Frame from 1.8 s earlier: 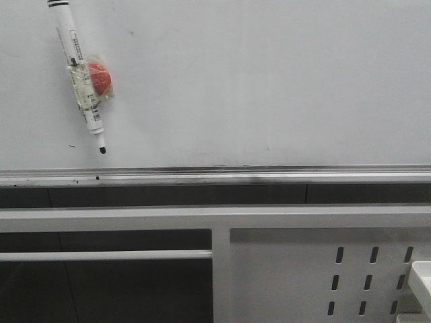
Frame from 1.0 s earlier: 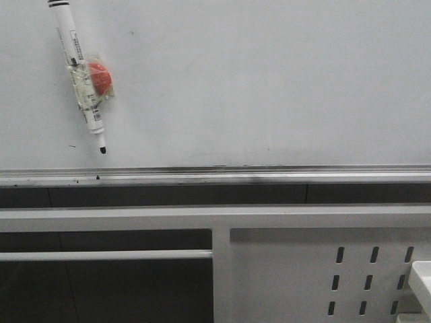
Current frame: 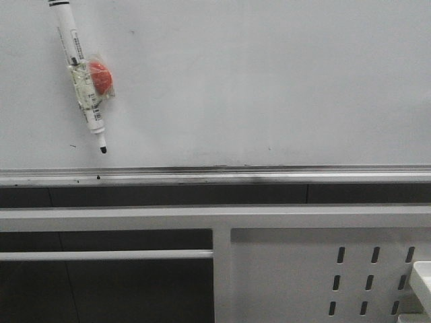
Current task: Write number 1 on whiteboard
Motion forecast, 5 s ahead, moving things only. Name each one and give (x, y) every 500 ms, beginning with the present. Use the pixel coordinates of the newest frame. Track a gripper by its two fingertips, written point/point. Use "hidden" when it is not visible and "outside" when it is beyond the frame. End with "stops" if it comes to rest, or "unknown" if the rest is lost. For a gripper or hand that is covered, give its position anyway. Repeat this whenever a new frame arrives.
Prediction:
white marker with taped red magnet: (83, 75) (83, 75) (83, 75) (83, 75) (83, 75) (81, 75) (144, 86) (193, 88) (197, 81) (200, 75) (201, 84)
left gripper: outside outside outside outside (110, 129)/(89, 125) (112, 121)/(96, 118) (147, 141)/(132, 125) (168, 146)/(156, 118) (170, 134)/(159, 104) (170, 124)/(160, 93) (168, 122)/(156, 77)

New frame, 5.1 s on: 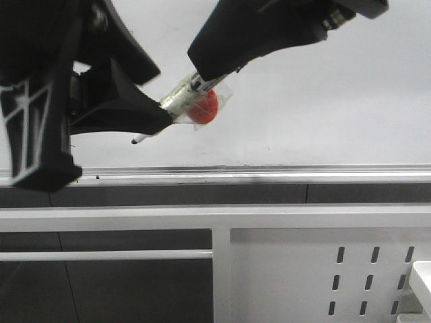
white marker with taped red magnet: (201, 87) (236, 55) hidden hidden (303, 1) (298, 90) (272, 94) (233, 74) (232, 76) (219, 76) (183, 76)
left gripper: (168, 122)/(155, 73) (93, 20)/(78, 0) outside outside outside outside outside (202, 133)/(170, 75) (213, 128)/(192, 91) (206, 124)/(190, 100) (183, 114)/(166, 101)
right gripper: (198, 67)/(214, 64) (245, 24)/(261, 24) outside outside outside (304, 70)/(317, 71) (284, 61)/(299, 61) (240, 32)/(257, 31) (239, 32)/(257, 30) (229, 20)/(252, 12) outside

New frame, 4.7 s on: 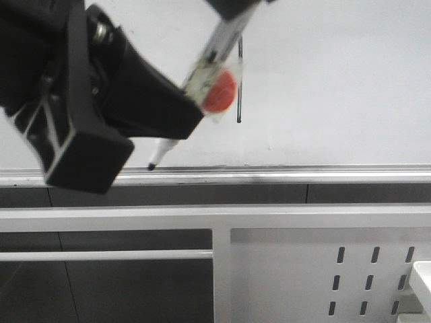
white marker with taped red magnet: (209, 76) (165, 76) (120, 75) (109, 72) (115, 69) (107, 61) (104, 59) (104, 59) (104, 60) (106, 60) (108, 59)
left gripper: (197, 122)/(182, 102) (174, 108)/(154, 100) (151, 93)/(127, 98) (152, 86)/(124, 95) (165, 84)/(132, 97) (161, 74)/(128, 90) (160, 71)/(127, 87) (159, 66)/(131, 85) (152, 36)/(132, 65) (119, 28)/(92, 52) (86, 21)/(51, 38)

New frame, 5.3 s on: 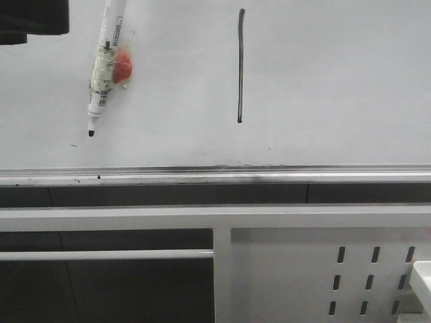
left gripper: (66, 17)/(26, 30) (43, 14)/(16, 28) (19, 11)/(6, 25) (5, 9)/(0, 24) outside outside outside outside outside outside outside

